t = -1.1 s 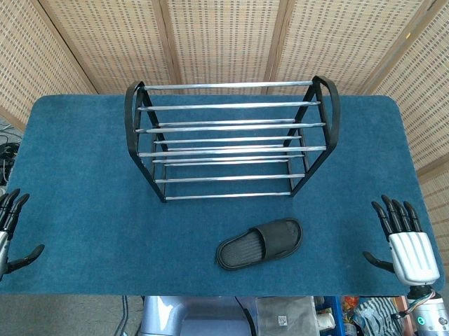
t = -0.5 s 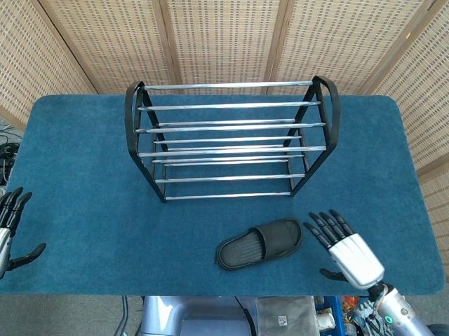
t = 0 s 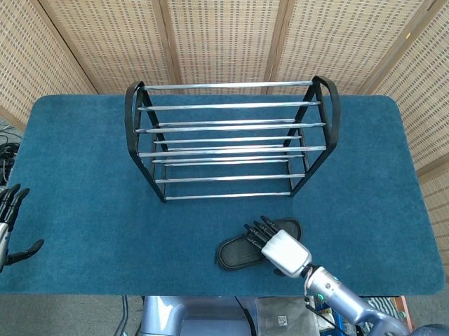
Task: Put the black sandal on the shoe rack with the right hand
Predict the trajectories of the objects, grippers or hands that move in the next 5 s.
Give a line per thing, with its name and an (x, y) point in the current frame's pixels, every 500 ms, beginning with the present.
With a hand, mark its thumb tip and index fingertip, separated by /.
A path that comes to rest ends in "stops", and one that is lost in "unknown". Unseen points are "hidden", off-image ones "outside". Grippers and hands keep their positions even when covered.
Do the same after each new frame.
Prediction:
black sandal: (260, 244) (260, 244) (260, 244) (260, 244) (257, 246) (248, 248) (243, 225) (242, 196) (241, 184) (241, 175) (238, 171)
left robot hand: (43, 240)/(29, 189) (42, 240)/(27, 188) (41, 240)/(26, 188) (41, 240)/(26, 188) (43, 240)/(28, 188) (44, 239)/(29, 187) (44, 236)/(29, 185) (45, 233)/(32, 182) stops
right robot hand: (274, 271)/(244, 236) (253, 265)/(228, 238) (246, 266)/(222, 239) (247, 266)/(223, 237) (246, 267)/(221, 241) (239, 274)/(212, 252) (236, 256)/(208, 241) (236, 229)/(209, 218) (234, 217)/(209, 205) (231, 210)/(207, 194) (225, 206)/(206, 192)

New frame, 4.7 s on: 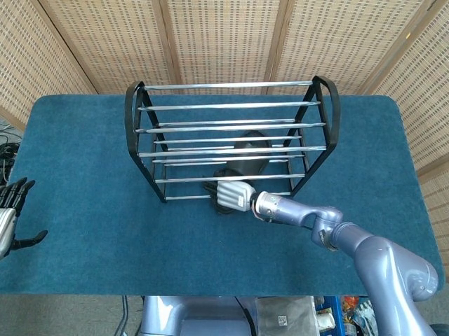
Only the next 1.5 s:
right robot hand: (229, 208)/(206, 189) (223, 204)/(206, 194) (228, 220)/(208, 213) (279, 231)/(255, 208)

